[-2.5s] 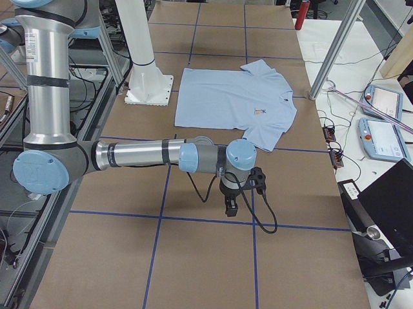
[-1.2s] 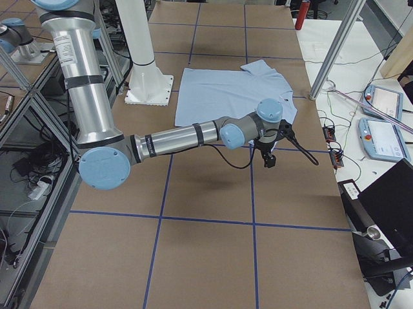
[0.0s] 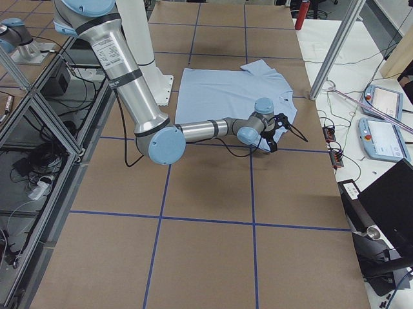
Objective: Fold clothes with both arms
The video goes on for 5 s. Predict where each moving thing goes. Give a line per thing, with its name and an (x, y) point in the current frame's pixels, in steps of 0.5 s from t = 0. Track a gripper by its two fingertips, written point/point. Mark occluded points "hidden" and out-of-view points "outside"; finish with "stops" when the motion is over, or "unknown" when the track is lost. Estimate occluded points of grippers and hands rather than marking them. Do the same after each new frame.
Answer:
robot's left gripper: outside/(247, 2) outside/(247, 1) outside/(248, 1) outside/(248, 1) outside/(248, 1) outside/(249, 1) outside/(252, 1) (263, 13)/(259, 18) (261, 35)/(260, 41) (260, 47)/(260, 53) (263, 54)/(264, 60)
robot's right gripper: (265, 138)/(273, 151) (266, 143)/(272, 154) (267, 147)/(270, 153) (269, 145)/(269, 145) (265, 121)/(265, 121) (267, 105)/(267, 105) (268, 100)/(272, 108) (265, 108)/(270, 120) (274, 105)/(278, 119) (279, 103)/(283, 118) (273, 103)/(278, 117)

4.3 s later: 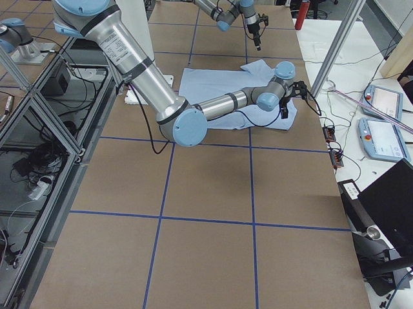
robot's left gripper: (259, 44)/(259, 50) (263, 51)/(263, 58) (262, 57)/(263, 63) (261, 60)/(262, 64) (262, 62)/(262, 63) (263, 62)/(263, 62) (267, 66)/(267, 66) (266, 81)/(266, 81) (266, 77)/(269, 82) (264, 71)/(267, 78) (261, 70)/(263, 76)
robot's right gripper: (279, 103)/(283, 118) (274, 102)/(279, 116) (272, 103)/(277, 117) (272, 103)/(277, 117) (271, 103)/(276, 117) (270, 105)/(275, 118) stops

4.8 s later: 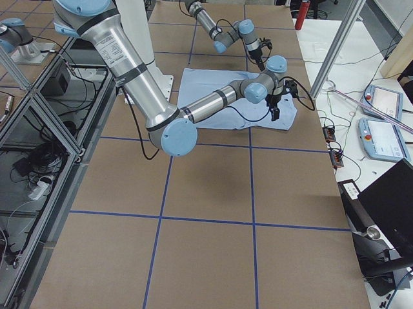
robot's left gripper: (262, 70)/(265, 76) (259, 72)/(261, 78) (255, 75)/(258, 81) (254, 77)/(256, 83) (248, 80)/(249, 86) (242, 75)/(243, 81) (234, 60)/(233, 66) (228, 50)/(227, 55) stops
robot's right gripper: (269, 107)/(273, 120) (268, 107)/(273, 121) (269, 108)/(273, 121) (269, 108)/(274, 122) (270, 109)/(274, 122) (269, 110)/(274, 123) (248, 112)/(251, 125) (211, 108)/(211, 122) (186, 108)/(185, 120) (180, 115)/(178, 128) (179, 117)/(177, 130)

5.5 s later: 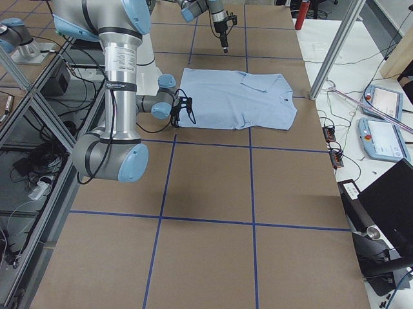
light blue t-shirt: (235, 100) (235, 100) (235, 100) (236, 100) (236, 99) (236, 99) (236, 99) (236, 99) (235, 99) (226, 96) (218, 93)
robot's left gripper: (227, 48)/(227, 53) (227, 48)/(227, 53) (219, 52)/(219, 58) (192, 60)/(194, 67) (184, 64)/(186, 71) (185, 65)/(187, 72) (185, 67)/(187, 72) (186, 69)/(187, 73) (187, 71)/(187, 71) (187, 62)/(187, 62) (174, 53)/(174, 53)
robot's right gripper: (178, 119)/(177, 128) (178, 123)/(178, 123) (180, 120)/(180, 120) (181, 113)/(181, 114) (183, 111)/(183, 111) (183, 111)/(183, 111) (183, 111)/(183, 111) (183, 111)/(183, 111) (183, 110)/(183, 111) (181, 104)/(181, 105) (164, 94)/(164, 95)

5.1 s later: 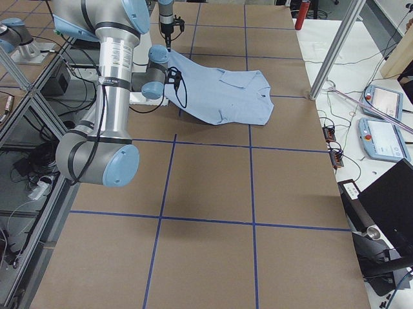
light blue t-shirt: (217, 93) (218, 95) (219, 97) (223, 97) (226, 96) (229, 96) (232, 96) stops
robot's left gripper: (172, 53)/(172, 53) (164, 50)/(164, 50) (180, 49)/(180, 49) (197, 49)/(197, 49) (214, 53)/(215, 53) (232, 56)/(232, 56) (239, 60)/(239, 60) (244, 62)/(244, 62) (248, 64)/(248, 64) stops
robot's right gripper: (162, 94)/(162, 94) (152, 91)/(152, 92) (175, 91)/(175, 91) (208, 99)/(208, 99) (230, 103)/(230, 103) (242, 105)/(242, 105) (254, 109)/(254, 109) (257, 114)/(256, 115) (258, 115)/(258, 116) (259, 115)/(259, 115) (260, 113)/(259, 120)

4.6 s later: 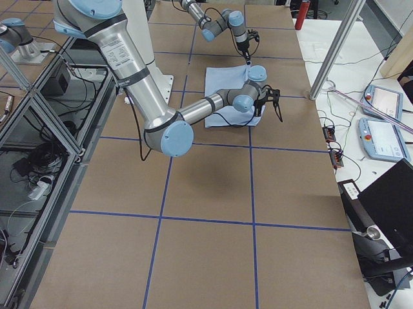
light blue t-shirt: (234, 97) (234, 97) (234, 97) (234, 97) (231, 99) (226, 102) (220, 105) (213, 108) (205, 110) (199, 112) (199, 112)
robot's left gripper: (249, 64)/(249, 64) (248, 61)/(251, 66) (247, 59)/(251, 65) (245, 59)/(249, 65) (244, 60)/(248, 66) (244, 60)/(248, 67) (244, 60)/(248, 66) (243, 59)/(247, 66) (231, 63)/(235, 69) (203, 72)/(209, 77) (198, 74)/(204, 79)
robot's right gripper: (259, 115)/(259, 116) (259, 112)/(258, 121) (243, 106)/(242, 121) (218, 113)/(217, 128) (211, 117)/(211, 129) (209, 122)/(209, 124) (191, 124)/(191, 124) (155, 121)/(155, 123) (165, 112)/(166, 122) (197, 103)/(198, 119) (207, 103)/(208, 119)

